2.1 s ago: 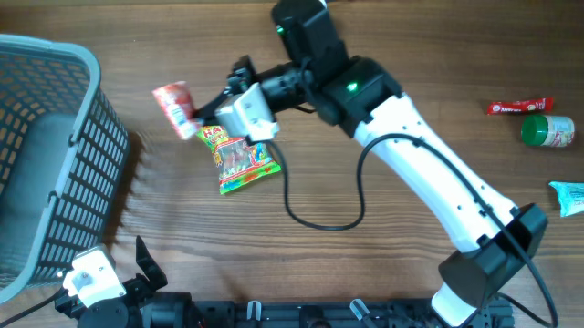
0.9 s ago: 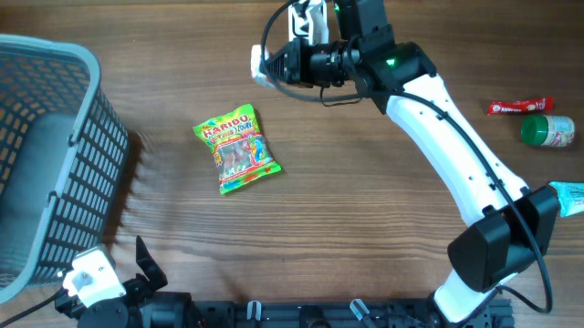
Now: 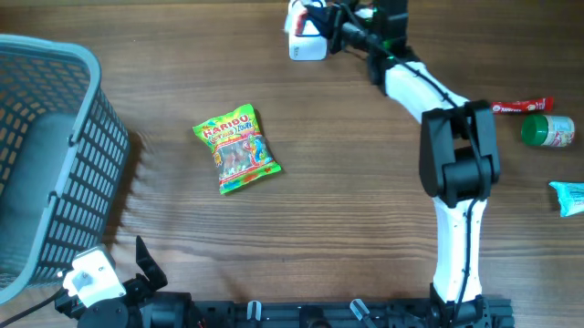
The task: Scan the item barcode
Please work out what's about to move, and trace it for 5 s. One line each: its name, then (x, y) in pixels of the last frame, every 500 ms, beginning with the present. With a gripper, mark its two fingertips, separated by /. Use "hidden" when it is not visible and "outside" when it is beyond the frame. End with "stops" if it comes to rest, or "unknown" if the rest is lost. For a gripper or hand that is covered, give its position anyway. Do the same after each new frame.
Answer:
small red and white packet: (297, 17) (306, 14) (288, 11) (423, 64) (526, 110) (506, 127) stops
green Haribo candy bag: (237, 149) (237, 149) (237, 149) (237, 149) (237, 149) (237, 149) (237, 149) (237, 149) (251, 151) (259, 158) (250, 150)
robot's right gripper: (304, 10)/(304, 11) (312, 5)/(312, 5) (298, 1)/(297, 2) outside (542, 100)/(542, 101) (491, 36)/(511, 80) (260, 138)/(299, 123) (218, 152)/(251, 128) (242, 153)/(243, 153) (280, 163)/(281, 164) (255, 145)/(255, 145)

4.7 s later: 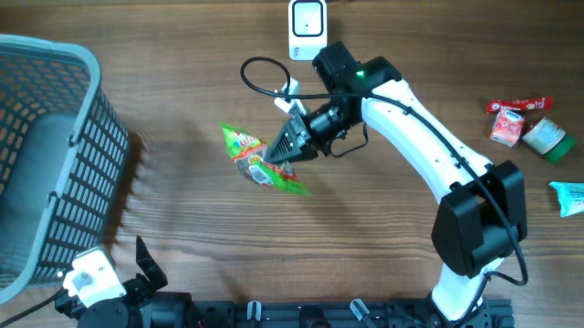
green Haribo candy bag: (261, 160) (243, 143) (245, 143) (285, 110) (315, 81) (338, 56) (340, 47) (340, 47) (355, 24) (326, 15) (391, 48)
robot's right gripper: (266, 160)/(267, 160) (255, 144)/(255, 144) (254, 142)/(254, 142) (278, 126)/(279, 126) (319, 34)/(319, 34) (333, 2)/(333, 2) (344, 23)/(372, 50) (339, 25)/(364, 52) (360, 43)/(361, 43) outside outside

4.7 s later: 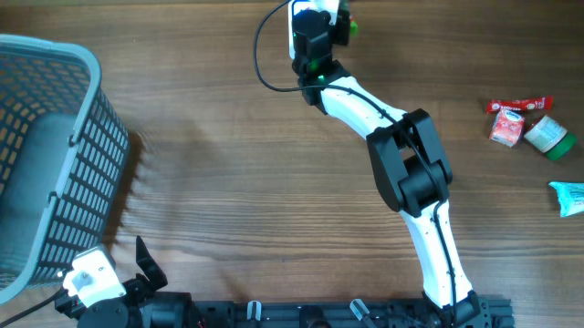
green Haribo candy bag: (328, 16) (446, 76) (565, 136) (580, 144) stops
robot's left gripper: (79, 266)/(137, 241) (79, 266)/(137, 241) (79, 266)/(137, 241) (79, 266)/(137, 241) (79, 266)/(137, 241) (79, 266)/(137, 241) (79, 266)/(137, 241) (79, 266)/(137, 241) (111, 196)/(164, 181) (138, 179)/(186, 170) (140, 178)/(188, 171)
robot's right gripper: outside (568, 29)/(568, 29) outside (531, 20)/(582, 45) (491, 138)/(572, 125) (423, 179)/(488, 155) (421, 167)/(468, 166) stops

